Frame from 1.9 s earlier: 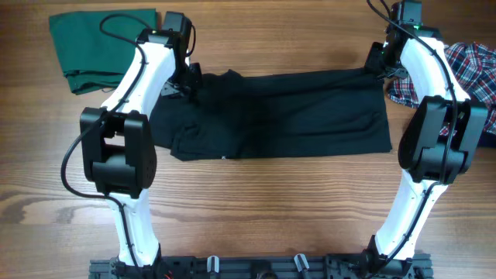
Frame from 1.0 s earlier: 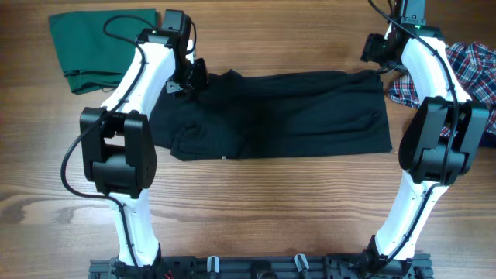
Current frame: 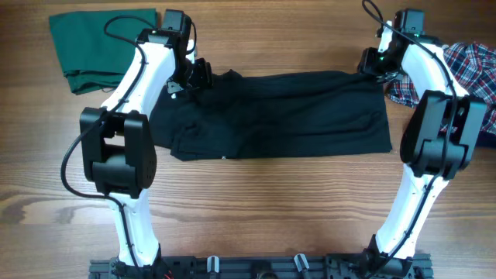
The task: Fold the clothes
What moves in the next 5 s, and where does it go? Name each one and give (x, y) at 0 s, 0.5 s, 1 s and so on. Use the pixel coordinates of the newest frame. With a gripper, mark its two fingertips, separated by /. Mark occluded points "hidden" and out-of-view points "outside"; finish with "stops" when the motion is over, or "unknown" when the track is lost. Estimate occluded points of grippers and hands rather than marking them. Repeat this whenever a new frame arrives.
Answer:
robot's left gripper: (190, 93)/(212, 87) (190, 93)/(212, 87) (192, 92)/(209, 88) (192, 92)/(209, 88) (190, 94)/(210, 90) (189, 88)/(215, 85) (191, 89)/(217, 85) (207, 97)/(208, 97) (197, 112)/(197, 112) (163, 115)/(188, 110) (167, 93)/(194, 86)
robot's right gripper: (360, 68)/(378, 72) (367, 71)/(367, 71) (374, 67)/(374, 67) (372, 86)/(372, 86) (372, 96)/(382, 101) (362, 88)/(373, 94) (362, 88)/(372, 94) (362, 88)/(372, 94) (362, 88)/(372, 94) (362, 88)/(372, 94) (342, 84)/(342, 84)

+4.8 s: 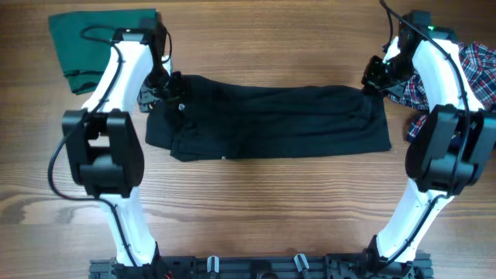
black shirt: (265, 121) (266, 122) (267, 122) (275, 125) (269, 125) (255, 123) (240, 120) stops
robot's left gripper: (159, 111)/(190, 104) (207, 92)/(227, 89) (216, 104)/(235, 101) (207, 105)/(227, 102) (204, 104)/(227, 100) (174, 104)/(198, 97) (162, 107)/(187, 98) (162, 107)/(187, 99) (162, 107)/(187, 99) (158, 106)/(188, 97) (139, 102)/(174, 89)
robot's right gripper: (363, 91)/(363, 91) (315, 90)/(315, 90) (325, 107)/(326, 107) (372, 119)/(372, 119) (383, 118)/(387, 119) (385, 117)/(387, 118) (322, 81)/(324, 82) (323, 101)/(324, 101) (350, 113)/(352, 113) (355, 88)/(370, 92) (341, 83)/(376, 91)

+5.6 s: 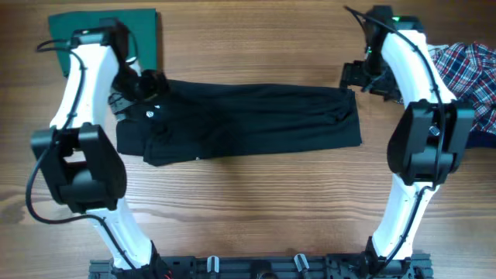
black shirt: (239, 120) (240, 120) (240, 120) (239, 120) (246, 120) (261, 119) (270, 120) (267, 119) (267, 119) (268, 119) (248, 119)
robot's left gripper: (139, 119)/(173, 103) (166, 108)/(200, 97) stops
robot's right gripper: (348, 93)/(384, 99) (329, 112)/(358, 115) (329, 113)/(355, 115) (332, 114)/(343, 116) (341, 115)/(343, 116) (367, 117)/(369, 118) (376, 122)/(378, 123) (364, 109)/(366, 110) (381, 118)/(383, 119) (367, 103)/(369, 104) (310, 105)/(316, 106)

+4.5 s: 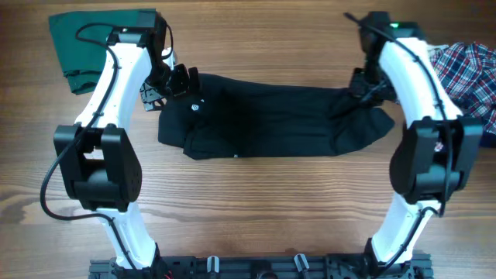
black shirt: (268, 119) (248, 119) stops
robot's left gripper: (167, 107)/(201, 96) (166, 107)/(201, 96) (166, 108)/(200, 97) (166, 108)/(200, 98) (166, 108)/(200, 98) (166, 108)/(200, 98) (166, 108)/(200, 98) (166, 109)/(200, 98) (150, 122)/(182, 108) (169, 120)/(197, 109) (150, 109)/(180, 102)
robot's right gripper: (367, 103)/(369, 104) (310, 105)/(316, 106) (288, 106)/(323, 109) (327, 111)/(327, 112) (322, 132)/(322, 132) (317, 135)/(317, 135) (290, 137)/(291, 137) (281, 102)/(291, 104) (315, 93)/(344, 104) (321, 97)/(348, 105) (329, 99)/(359, 107)

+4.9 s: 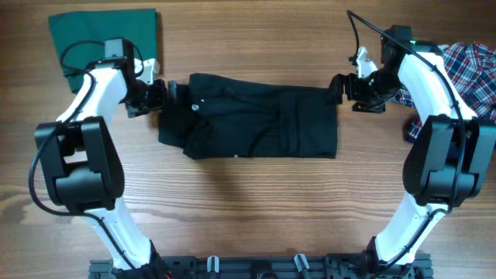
black shirt: (248, 119) (248, 119) (249, 119) (252, 119) (255, 119) (239, 121) (233, 121) (253, 123) (269, 124) (276, 122) (277, 121)
robot's left gripper: (153, 110)/(183, 103) (162, 108)/(188, 101) (171, 118)/(194, 109) (188, 115)/(211, 109) (197, 117)/(201, 117) (183, 121)/(183, 121) (168, 112)/(168, 111) (218, 104)/(219, 104) (268, 95)/(270, 94) (285, 107)/(317, 105) (211, 100)/(249, 94)
robot's right gripper: (324, 101)/(352, 108) (354, 95)/(383, 109) (353, 95)/(382, 108) (352, 95)/(381, 109) (352, 95)/(380, 109) (352, 95)/(380, 109) (352, 94)/(380, 108) (355, 95)/(384, 109) (353, 99)/(382, 113) (353, 100)/(382, 115) (345, 89)/(365, 104)

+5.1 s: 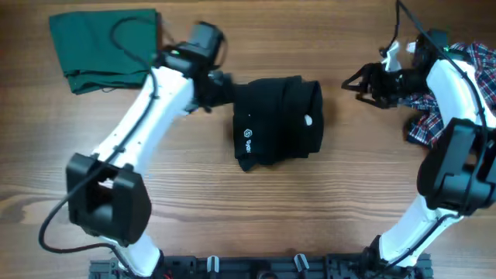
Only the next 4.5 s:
robot's left gripper: (197, 105)/(229, 98) (227, 135)/(227, 135) (252, 127)/(253, 127) (250, 142)/(251, 142) (230, 152)/(230, 152) (238, 143)/(241, 143) (261, 150)/(265, 149) (246, 164)/(251, 163) (231, 161)/(236, 161) (209, 119)/(242, 118)
robot's right gripper: (344, 86)/(355, 95) (293, 96)/(293, 96) (285, 113)/(285, 113) (289, 114)/(290, 114) (318, 108)/(319, 108) (318, 81)/(319, 81) (274, 98)/(275, 98) (291, 113)/(294, 113) (321, 106)/(325, 107) (326, 100)/(358, 111)

